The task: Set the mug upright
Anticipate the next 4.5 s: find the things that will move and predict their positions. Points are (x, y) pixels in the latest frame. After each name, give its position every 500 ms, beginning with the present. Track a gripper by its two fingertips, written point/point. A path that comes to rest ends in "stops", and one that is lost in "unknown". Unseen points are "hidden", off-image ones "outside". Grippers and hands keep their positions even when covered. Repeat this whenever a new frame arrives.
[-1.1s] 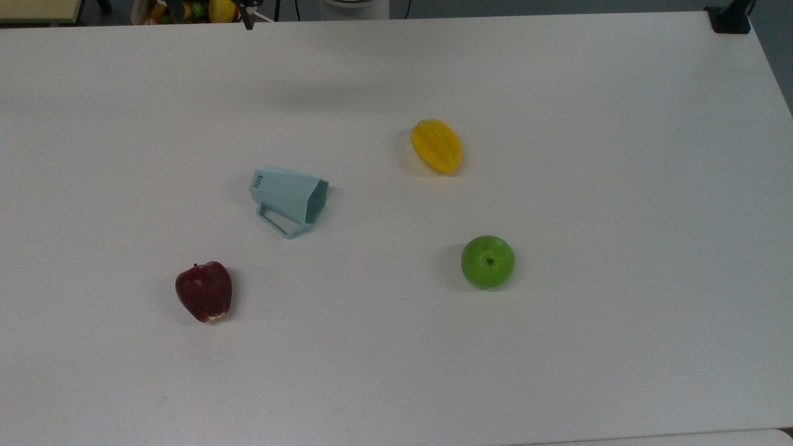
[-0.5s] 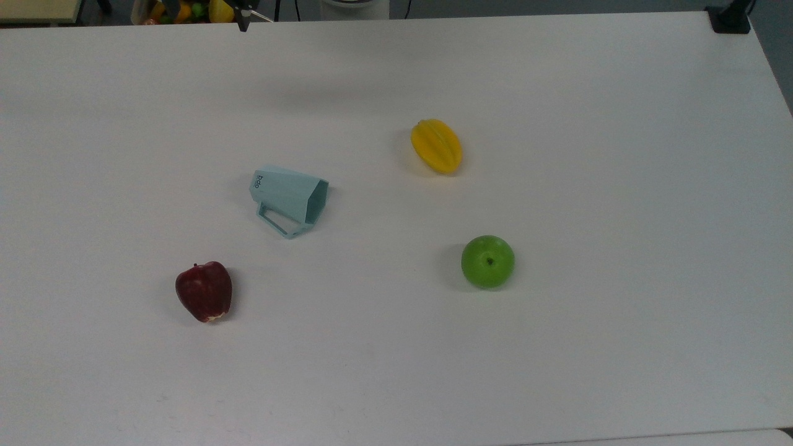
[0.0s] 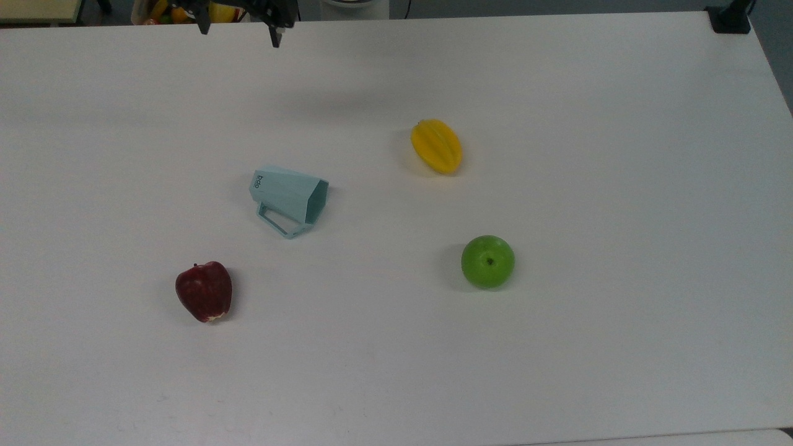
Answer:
light blue hexagonal mug: (289, 199) (289, 199) (289, 199) (288, 199) (275, 198) (277, 197) (302, 192) (315, 192) (312, 199) (312, 199)
gripper: (211, 38)/(275, 49) (278, 120)/(333, 144) (282, 150)/(331, 171) (290, 170)/(335, 189) (278, 181)/(298, 190) (275, 184)/(289, 191) (286, 171)/(288, 172) (292, 186)/(294, 187) (271, 185)/(304, 192) (213, 116)/(270, 130)

